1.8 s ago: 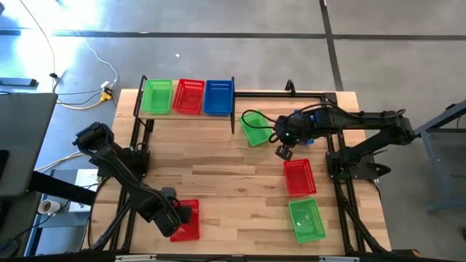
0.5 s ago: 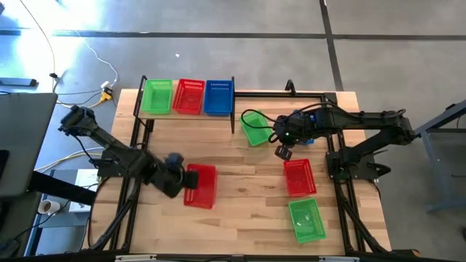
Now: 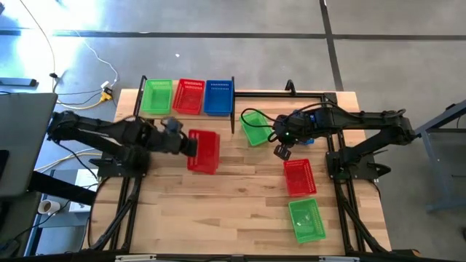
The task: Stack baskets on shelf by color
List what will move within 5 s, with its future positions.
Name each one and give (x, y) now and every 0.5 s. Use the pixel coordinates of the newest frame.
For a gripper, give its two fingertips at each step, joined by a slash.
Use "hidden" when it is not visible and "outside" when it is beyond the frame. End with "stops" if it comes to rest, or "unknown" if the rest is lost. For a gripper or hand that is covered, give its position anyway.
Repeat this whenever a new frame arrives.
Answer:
red plastic basket: (203, 151) (202, 120) (191, 97) (186, 86) (184, 85) (185, 84) (186, 90) (187, 93) (188, 95) stops
robot's left gripper: (195, 144)/(195, 144) (192, 113)/(192, 113) (182, 86)/(182, 86) (176, 78)/(176, 78) (177, 80)/(177, 80) (176, 82)/(176, 82) (177, 86)/(177, 86) (179, 89)/(179, 89) (178, 90)/(181, 90) stops

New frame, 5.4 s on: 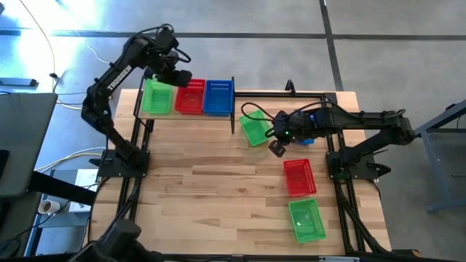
green plastic basket: (307, 221) (307, 221) (307, 221) (307, 221) (307, 221) (307, 221) (307, 221) (307, 222) (306, 224) (292, 218) (270, 198)
robot's left gripper: (176, 85)/(180, 86) (180, 88)/(183, 91) (193, 105)/(196, 109) (201, 120)/(202, 124) (204, 125)/(206, 128) (204, 126)/(206, 129) (204, 143)/(206, 146) (203, 152)/(205, 155) (203, 151)/(205, 155) (202, 150)/(205, 156) (202, 138)/(208, 147)
robot's right gripper: (275, 135)/(275, 135) (273, 136)/(275, 134) (280, 148)/(285, 145) (289, 171)/(294, 169) (303, 190)/(308, 188) (315, 208)/(320, 206) (316, 214)/(321, 212) (313, 216)/(318, 214) (315, 218)/(315, 218) (300, 215)/(300, 215) (277, 191)/(277, 191)

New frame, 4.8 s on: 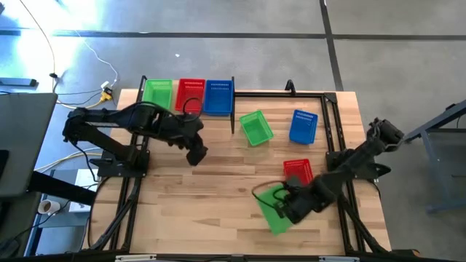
green plastic basket: (278, 209) (259, 182) (246, 164) (241, 156) (238, 151) (236, 145) (233, 142) (232, 149) (230, 155) (228, 155) (225, 156)
robot's left gripper: (202, 140)/(207, 149) (203, 135)/(207, 143) (203, 129)/(207, 137) (208, 133)/(212, 141) (210, 136)/(215, 144) (210, 140)/(214, 148) (207, 160)/(206, 169) (205, 169)/(202, 179) (204, 150)/(204, 160) (213, 140)/(214, 149) (215, 136)/(217, 145)
robot's right gripper: (285, 201)/(285, 201) (265, 174)/(265, 174) (253, 153)/(253, 153) (246, 146)/(246, 146) (247, 140)/(247, 140) (248, 131)/(248, 131) (242, 137)/(242, 137) (237, 142)/(237, 142) (240, 147)/(240, 147) (238, 145)/(238, 145) (232, 147)/(232, 147)

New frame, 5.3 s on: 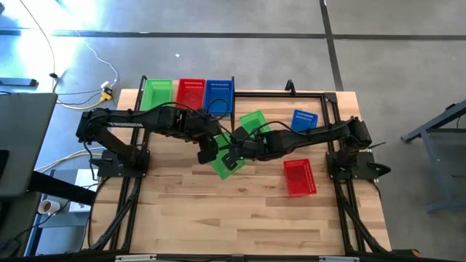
green plastic basket: (224, 156) (215, 156) (206, 156) (196, 152) (185, 144) (183, 130) (187, 129) (186, 141) (185, 142) (174, 127) (162, 111)
robot's left gripper: (215, 134)/(217, 142) (215, 136)/(215, 137) (208, 135)/(208, 135) (194, 133)/(194, 133) (188, 119)/(188, 119) (183, 103)/(183, 103) (186, 105)/(186, 105) (184, 115)/(184, 115) (183, 117)/(183, 117) (173, 107)/(173, 107) (161, 96)/(161, 96)
robot's right gripper: (231, 147)/(231, 147) (230, 148)/(230, 148) (228, 151)/(232, 147) (228, 148)/(233, 144) (226, 142)/(231, 137) (224, 133)/(228, 128) (226, 128)/(229, 124) (225, 130)/(229, 125) (224, 133)/(228, 129) (224, 126)/(227, 121) (226, 117)/(230, 111)

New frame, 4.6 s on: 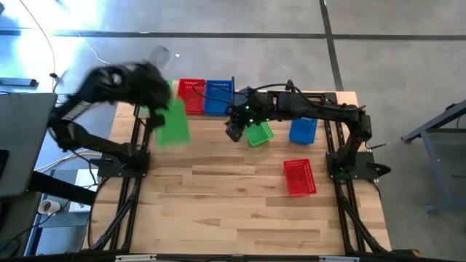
green plastic basket: (171, 124) (159, 108) (158, 102) (157, 95) (158, 91) (171, 93) (185, 88) (186, 82) (174, 84) (157, 86) (155, 90)
robot's left gripper: (171, 104)/(171, 104) (155, 89)/(155, 89) (154, 75)/(154, 75) (154, 72)/(154, 72) (154, 71)/(154, 71) (173, 80)/(173, 80) (188, 69)/(188, 69) (187, 60)/(187, 60) (173, 79)/(173, 79) (153, 67)/(153, 68) (156, 68)/(156, 68)
robot's right gripper: (225, 123)/(229, 118) (226, 117)/(230, 112) (228, 118)/(232, 113) (229, 119)/(232, 113) (230, 118)/(232, 111) (230, 115)/(232, 108) stops

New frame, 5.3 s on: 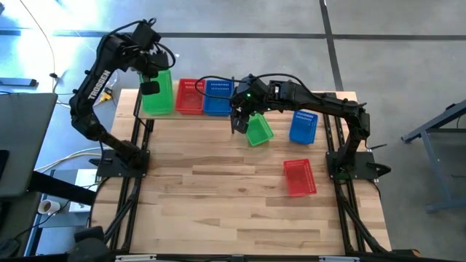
robot's left gripper: (157, 74)/(157, 74) (157, 79)/(157, 79) (157, 79)/(157, 80) (157, 73)/(157, 77) (154, 75)/(157, 79) (157, 76)/(161, 78) (153, 72)/(157, 75) (158, 73)/(161, 76) (160, 75)/(163, 77) (169, 78)/(173, 80) (160, 73)/(164, 74)

